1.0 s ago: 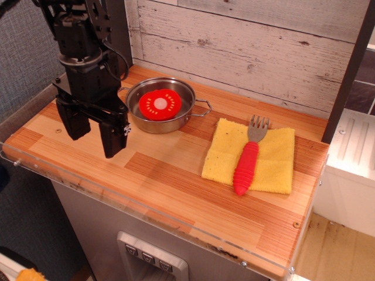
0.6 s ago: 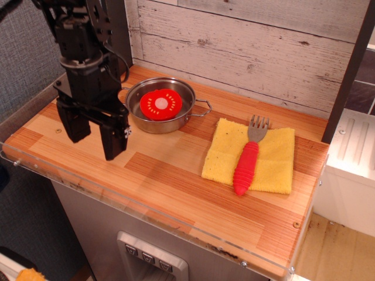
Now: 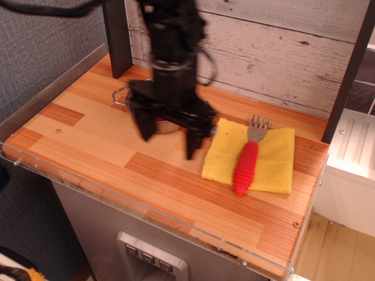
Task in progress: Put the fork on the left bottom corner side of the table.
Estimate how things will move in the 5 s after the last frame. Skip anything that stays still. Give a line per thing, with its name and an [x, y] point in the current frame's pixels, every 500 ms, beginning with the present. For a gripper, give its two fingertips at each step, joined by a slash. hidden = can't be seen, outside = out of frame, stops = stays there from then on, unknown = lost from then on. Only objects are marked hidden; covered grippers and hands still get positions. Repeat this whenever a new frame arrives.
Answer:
red-handled fork: [250, 155] [250, 155] [250, 155] [250, 154] [249, 154] [231, 127] [152, 108] [82, 98] [63, 104] [67, 111] [70, 115]
black robot gripper: [147, 139]/[190, 158] [207, 146]/[251, 162] [225, 152]/[267, 168] [231, 157]/[260, 169] [237, 159]/[257, 167] [220, 130]/[240, 138] [142, 109]/[160, 116] [70, 100]/[87, 108] [49, 104]/[65, 112] [51, 110]/[72, 120] [46, 101]/[74, 113]

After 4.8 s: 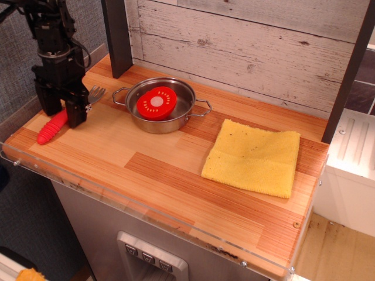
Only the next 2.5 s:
black robot gripper: [53, 114]/[76, 125] [35, 83]/[71, 94] [64, 105]/[103, 118] [66, 110]/[102, 125] [66, 112]/[101, 130] [66, 112]/[101, 130]

